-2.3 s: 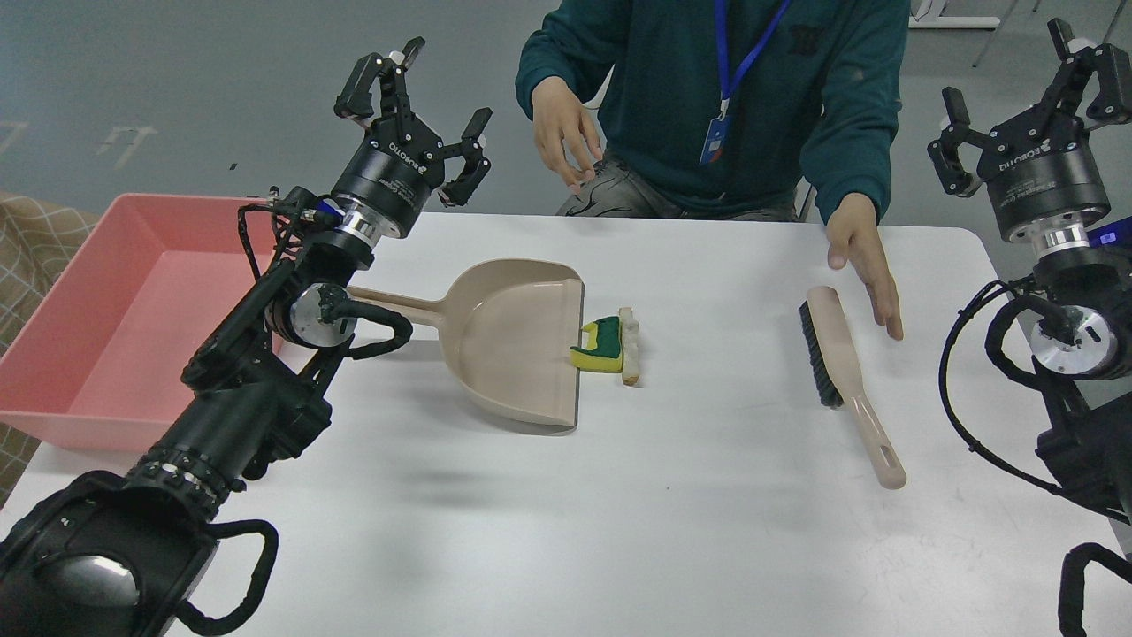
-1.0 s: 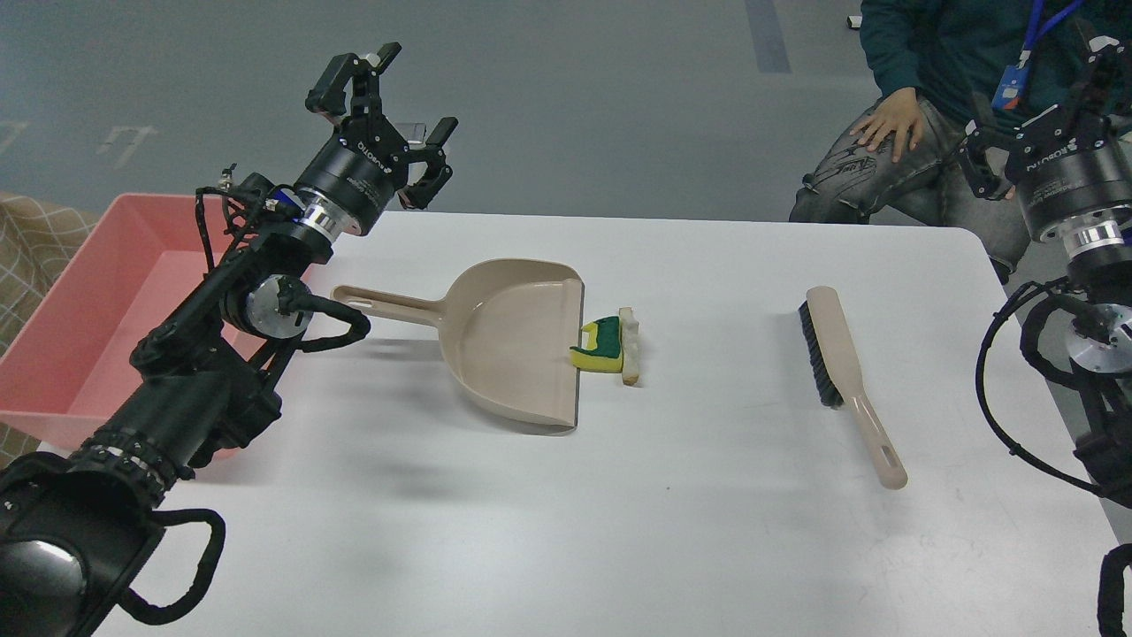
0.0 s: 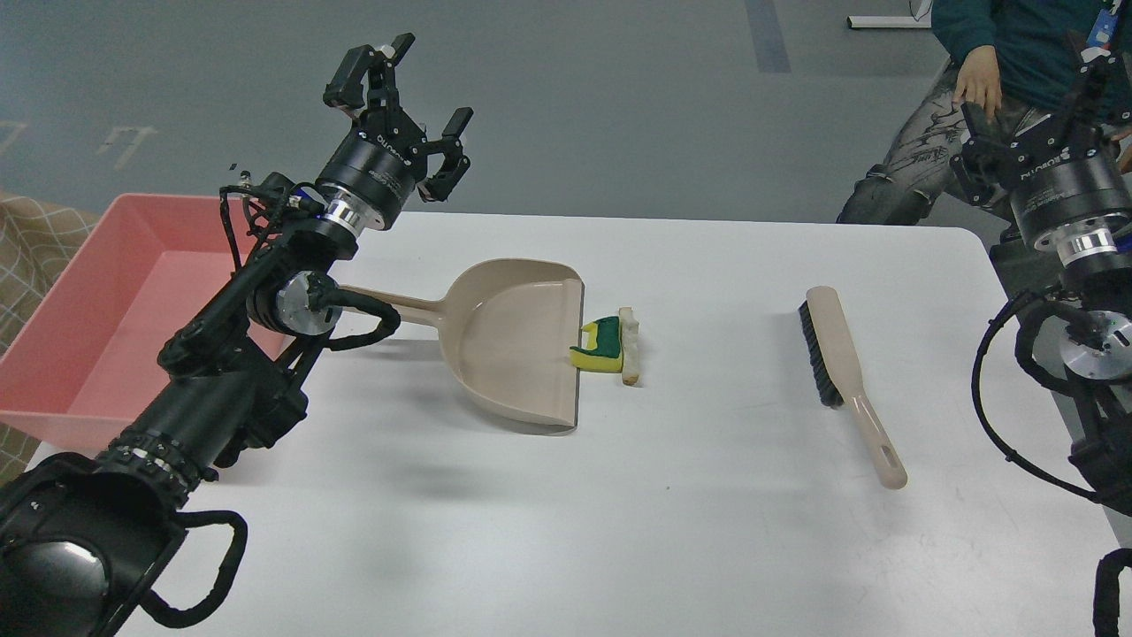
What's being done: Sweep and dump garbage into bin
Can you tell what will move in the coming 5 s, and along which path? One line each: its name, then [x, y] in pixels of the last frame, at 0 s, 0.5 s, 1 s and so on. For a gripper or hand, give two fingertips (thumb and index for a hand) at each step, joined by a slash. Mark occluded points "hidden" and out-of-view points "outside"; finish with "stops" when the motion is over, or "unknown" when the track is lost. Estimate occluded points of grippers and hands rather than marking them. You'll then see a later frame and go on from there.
human hand on the left: [999, 110]/[983, 124] [999, 107]/[982, 121] [997, 100]/[977, 116] [1005, 98]/[984, 114] [1012, 96]/[992, 111] [1018, 97]/[998, 111] stops
robot's left gripper: [410, 41]/[465, 108] [387, 17]/[444, 90] [326, 58]/[348, 129] [343, 213]/[326, 249] [364, 258]/[359, 302] [366, 298]/[361, 344] [383, 291]/[380, 338] [393, 285]/[391, 333] [389, 285]/[387, 332] [392, 273]/[389, 320] [391, 275]/[385, 322]
robot's right gripper: [1072, 35]/[976, 99] [1071, 37]/[976, 101] [1075, 27]/[979, 92] [1058, 32]/[966, 97] [1037, 41]/[950, 106] [1038, 39]/[950, 105] [1039, 39]/[951, 105] [1044, 38]/[956, 103] [1036, 33]/[948, 99] stops

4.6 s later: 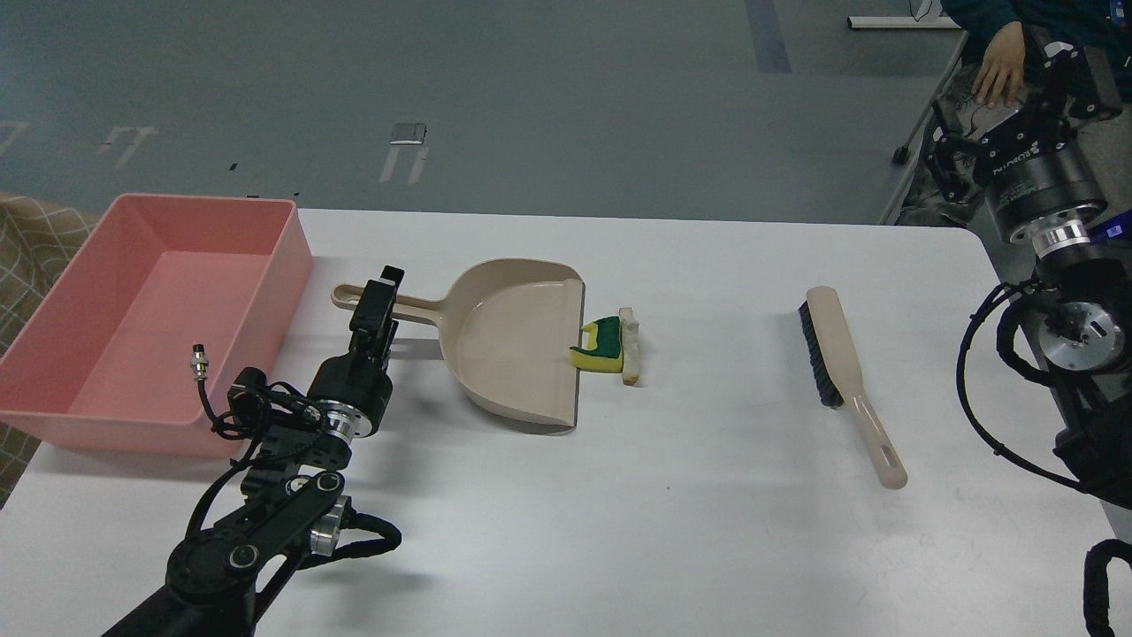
beige dustpan: [495, 336] [495, 336] [495, 336] [497, 334] [503, 317] stops
robot's left gripper: [395, 272]/[391, 319] [386, 277]/[380, 323] [378, 274]/[375, 311] [386, 290]/[386, 290] [391, 264]/[391, 264] stops
robot's right gripper: [1034, 31]/[946, 97] [1034, 30]/[946, 96] [1034, 30]/[945, 96] [1035, 29]/[946, 96] [1005, 59]/[951, 137] [951, 282]/[988, 323] [911, 399]/[967, 422] [851, 413]/[906, 429] [849, 418]/[901, 433] [832, 427]/[875, 437] [841, 431]/[855, 435]

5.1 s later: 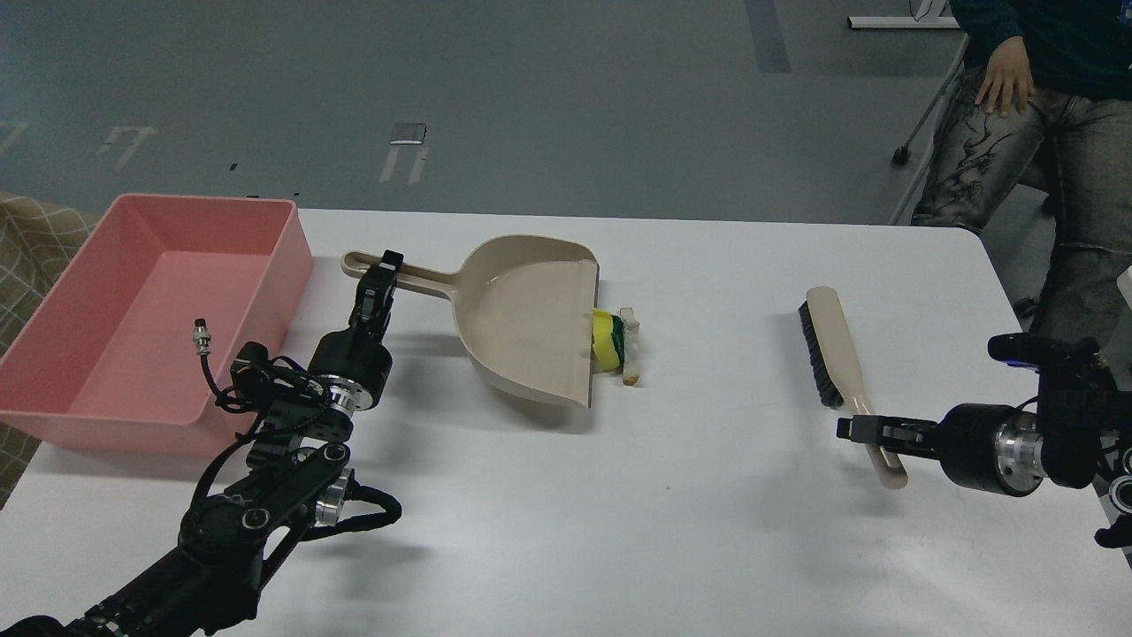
beige dustpan: [506, 311] [504, 313] [494, 324] [485, 333] [481, 336] [487, 340] [513, 349] [545, 352] [560, 345] [563, 343] [551, 330]
beige hand brush with black bristles: [842, 372] [875, 352] [802, 354] [736, 361] [673, 363] [632, 355] [628, 358] [616, 351] [610, 347] [601, 323] [658, 274]
yellow and green sponge: [605, 341] [605, 341] [605, 341] [605, 341] [597, 339] [585, 329] [593, 315] [593, 303] [598, 292] [591, 287] [578, 284]
piece of white bread: [630, 347] [630, 347] [630, 347] [630, 347] [621, 343] [609, 333] [621, 322] [621, 311] [625, 305] [619, 299] hidden
human hand on the left: [1031, 99]/[1013, 113] [1044, 97]/[1033, 122] [1052, 169]/[1035, 187] [1075, 191]/[1056, 206] [1107, 220]/[1089, 233] [1130, 253]/[1114, 268] [1130, 264]/[1113, 282] [1127, 255]/[1116, 281] [1110, 236]/[1101, 259] [1057, 217]/[1048, 240] [1039, 215]/[1030, 237]
robot's left gripper: [394, 262]/[394, 262] [391, 263]/[391, 263] [381, 268]/[381, 268] [369, 278]/[369, 278] [367, 278]/[367, 278] [379, 287]/[379, 287] [409, 299]/[409, 299] [436, 302]/[436, 302] [454, 288]/[454, 288] [455, 289]/[455, 289] [443, 291]/[443, 291]
robot's right gripper: [845, 433]/[854, 435] [851, 423]/[851, 423] [781, 423]/[781, 423] [711, 424]/[711, 424] [640, 423]/[640, 423] [576, 404]/[576, 404] [537, 402]/[537, 402] [516, 393]/[516, 393] [511, 393]/[511, 393] [485, 387]/[485, 387] [551, 324]/[551, 324]

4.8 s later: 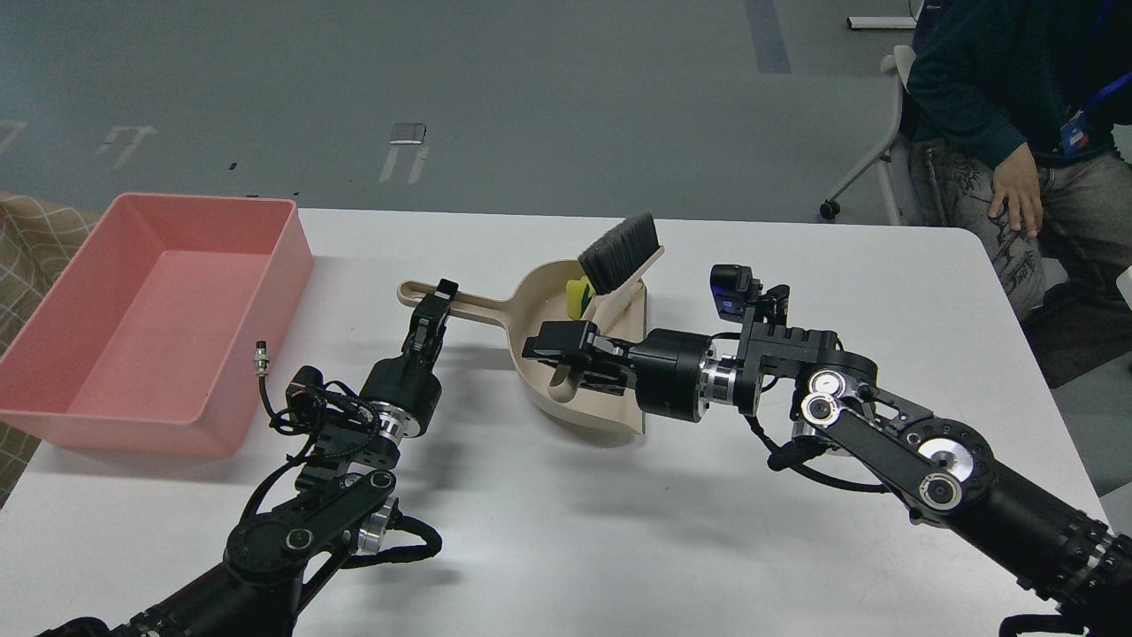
beige dustpan: [557, 341] [539, 306] [459, 229] [325, 193] [215, 215] [141, 241] [68, 267] [25, 276] [5, 232] [65, 150] [212, 135]
beige hand brush with black bristles: [608, 288] [767, 242] [846, 273] [843, 312] [827, 330] [820, 336] [813, 341] [810, 343] stops
yellow and green sponge: [580, 292] [572, 267] [490, 197] [343, 162] [222, 184] [142, 210] [66, 237] [66, 253] [140, 302] [187, 336] [186, 336]
piece of white bread: hidden [600, 271] [527, 211] [389, 180] [274, 204] [196, 232] [120, 261] [108, 283] [175, 300] [220, 310] [219, 310]
robot's left gripper: [449, 291]/[449, 291] [427, 280]/[427, 280] [350, 224]/[350, 224] [162, 159]/[162, 159] [59, 208]/[59, 208] outside outside outside outside outside [27, 71]/[27, 71]
robot's right gripper: [519, 349]/[519, 349] [658, 287]/[658, 287] [766, 347]/[766, 347] [766, 381]/[766, 381] [760, 419]/[760, 419] [757, 422]/[757, 422] [750, 429]/[750, 429] stops

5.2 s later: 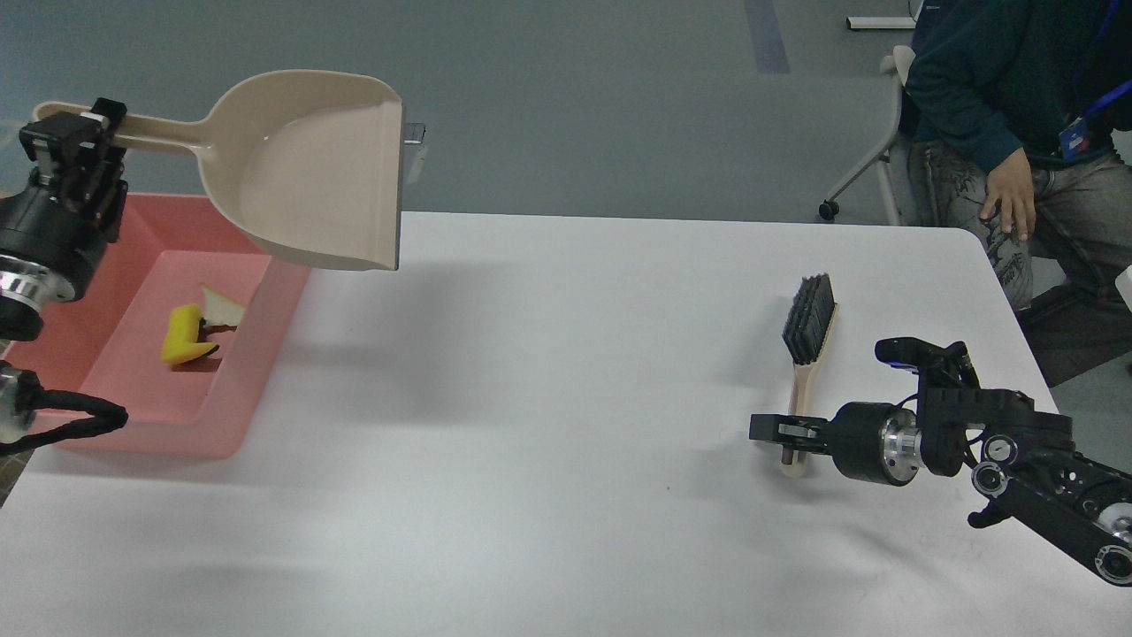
beige dustpan: [283, 165] [444, 242] [484, 301] [489, 309] [495, 321] [501, 333] [490, 345] [500, 351] stops
beige hand brush with black bristles: [808, 350] [807, 350] [805, 352] [775, 353] [746, 357] [717, 361] stops
human hand on the left: [1033, 219]/[1024, 239] [1035, 219]/[1026, 241] [1033, 221]/[1024, 242] [1035, 221]/[1026, 242] [1036, 220]/[1027, 241] [1036, 219]/[1028, 241] [1050, 226]/[1036, 246] [1116, 258]/[1100, 279] [1122, 268]/[1109, 288] outside outside
robot's left gripper: [123, 118]/[123, 118] [307, 196]/[307, 196] [365, 244]/[365, 244] [368, 247]/[368, 247] [374, 251]/[374, 251] [389, 265]/[389, 265] [382, 280]/[381, 284] [397, 276]/[380, 316] [416, 304]/[398, 342] [396, 327]/[380, 364] [345, 292]/[337, 331]
robot's right gripper: [747, 432]/[747, 432] [751, 435]/[751, 435] [746, 446]/[755, 448] [742, 439]/[765, 444] [748, 378]/[775, 382] [770, 321]/[814, 331] [784, 283]/[828, 308] [784, 281]/[827, 307] [786, 284]/[829, 311] [789, 284]/[832, 312] [809, 261]/[851, 290]

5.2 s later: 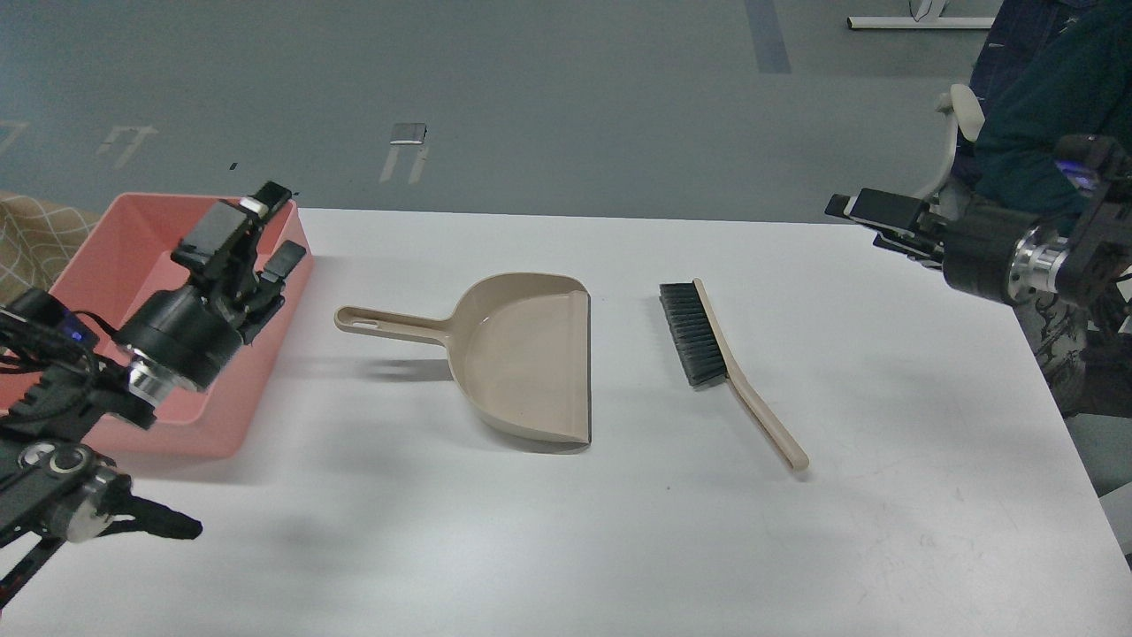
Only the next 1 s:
robot's left gripper: [276, 184]/[294, 239] outside/[216, 19] outside/[325, 56]
robot's right gripper: [831, 203]/[874, 235] [892, 7]/[911, 73] outside/[837, 44]

